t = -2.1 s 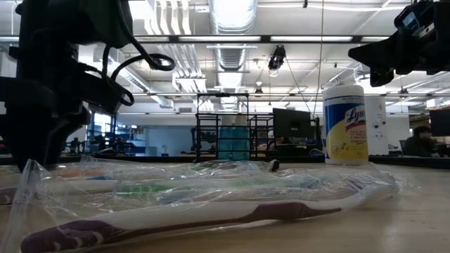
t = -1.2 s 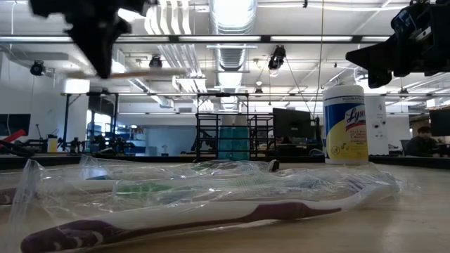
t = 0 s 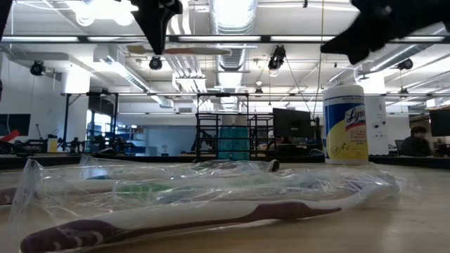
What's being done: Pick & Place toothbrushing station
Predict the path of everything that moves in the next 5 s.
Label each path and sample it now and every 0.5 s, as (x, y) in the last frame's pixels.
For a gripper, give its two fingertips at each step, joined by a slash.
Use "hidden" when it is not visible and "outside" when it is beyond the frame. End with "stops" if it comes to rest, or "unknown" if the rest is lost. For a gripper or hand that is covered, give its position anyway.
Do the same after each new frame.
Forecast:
orange and white wrapped toothbrush: (179, 51) (183, 49) (186, 48) (189, 48) (192, 47) (194, 48) (208, 46) (232, 33) (255, 21) (255, 13) hidden
robot's left gripper: (159, 54)/(159, 54) (163, 54)/(163, 54) (169, 53)/(169, 53) (173, 52)/(173, 52) (174, 52)/(174, 53) (175, 50)/(173, 51) (166, 11)/(163, 8) outside (142, 3)/outside (126, 27)/(123, 24) (144, 11)/(144, 11)
robot's right gripper: (320, 49)/(320, 49) (260, 35)/(258, 37) (237, 48)/(235, 47) (228, 54)/(227, 53) (227, 54)/(227, 54) (227, 54)/(227, 54) (239, 59)/(239, 59) (269, 45)/(269, 45) (280, 39)/(280, 40) (279, 33)/(279, 33) outside

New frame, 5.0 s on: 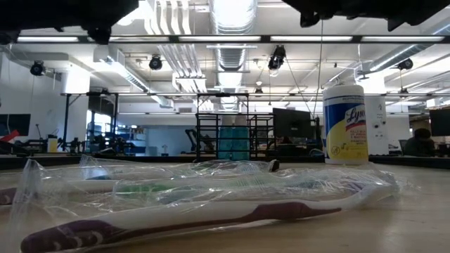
orange and white wrapped toothbrush: hidden hidden hidden hidden hidden hidden hidden hidden (147, 15) (151, 14) (177, 21)
robot's left gripper: (144, 11)/(144, 11) outside outside outside outside outside outside outside outside outside outside
robot's right gripper: outside outside outside outside outside (265, 6)/(265, 8) (297, 6)/(295, 11) outside (349, 9)/(349, 9) (355, 14)/(355, 14) (354, 18)/(354, 18)

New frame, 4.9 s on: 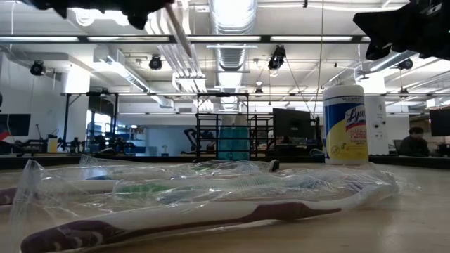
orange and white wrapped toothbrush: (170, 13) (202, 53) (206, 76) (209, 102) (208, 109) (209, 113) stops
robot's left gripper: outside (208, 44)/(208, 43) (214, 71)/(213, 71) (215, 98)/(214, 97) (214, 107)/(214, 106) (215, 100)/(214, 95) (183, 44)/(178, 33) (135, 38)/(135, 37) (125, 73)/(125, 73) (122, 88)/(122, 88) (122, 88)/(122, 88)
robot's right gripper: (354, 18)/(354, 18) (354, 19)/(354, 19) (353, 20)/(353, 20) (353, 20)/(353, 20) (353, 21)/(353, 21) (353, 22)/(353, 22) (352, 22)/(352, 22) (352, 22)/(352, 22) (353, 20)/(353, 20) (350, 10)/(350, 10) (326, 18)/(326, 18)

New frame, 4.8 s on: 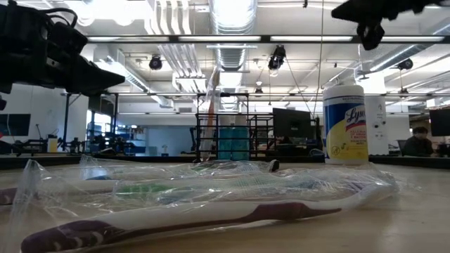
blue and white wrapped toothbrush: hidden hidden hidden hidden hidden hidden hidden hidden (367, 94) (289, 69) (267, 65)
robot's left gripper: (122, 88)/(122, 88) (122, 88)/(121, 88) (119, 85)/(119, 85) (119, 84)/(119, 84) (119, 84)/(119, 84) (119, 85)/(119, 84) (119, 84)/(119, 84) (119, 85)/(119, 84) (120, 82)/(119, 81) (121, 62)/(117, 57) (142, 50)/(132, 40)
robot's right gripper: (330, 16)/(330, 16) outside outside outside outside outside outside outside (411, 120)/(409, 119) (287, 71)/(287, 71) (279, 73)/(279, 73)

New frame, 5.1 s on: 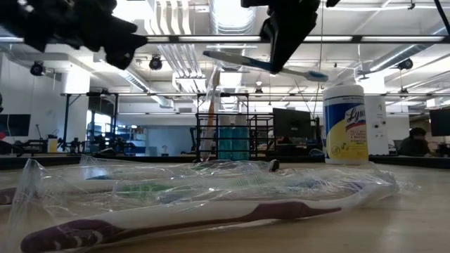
blue and white wrapped toothbrush: (266, 66) (253, 48) (250, 48) (248, 46) (248, 46) (241, 45) (222, 26) (202, 1) hidden hidden hidden
robot's left gripper: (150, 48)/(140, 38) (194, 30)/(185, 20) (206, 34)/(197, 24) (210, 36)/(205, 30) (209, 33)/(208, 32) (207, 31)/(206, 29) (178, 17)/(177, 15) outside outside outside outside
robot's right gripper: (276, 71)/(275, 71) (263, 55)/(263, 55) (261, 55)/(261, 56) (259, 55)/(259, 55) (259, 54)/(259, 55) (256, 49)/(254, 51) (255, 16)/(254, 20) outside outside outside outside

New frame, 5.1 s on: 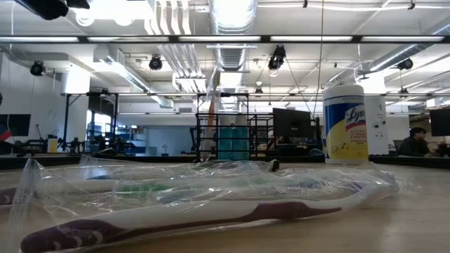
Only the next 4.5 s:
blue and white wrapped toothbrush: hidden hidden hidden hidden hidden hidden (284, 10) (315, 24) (332, 47) (338, 61)
robot's left gripper: outside outside outside outside outside (138, 13)/(138, 12) (136, 38)/(136, 37) (135, 55)/(135, 54) (134, 60)/(133, 60) (135, 60)/(135, 60)
robot's right gripper: outside outside outside outside outside outside outside (314, 17)/(314, 18) (331, 37)/(331, 38) (336, 58)/(335, 59)

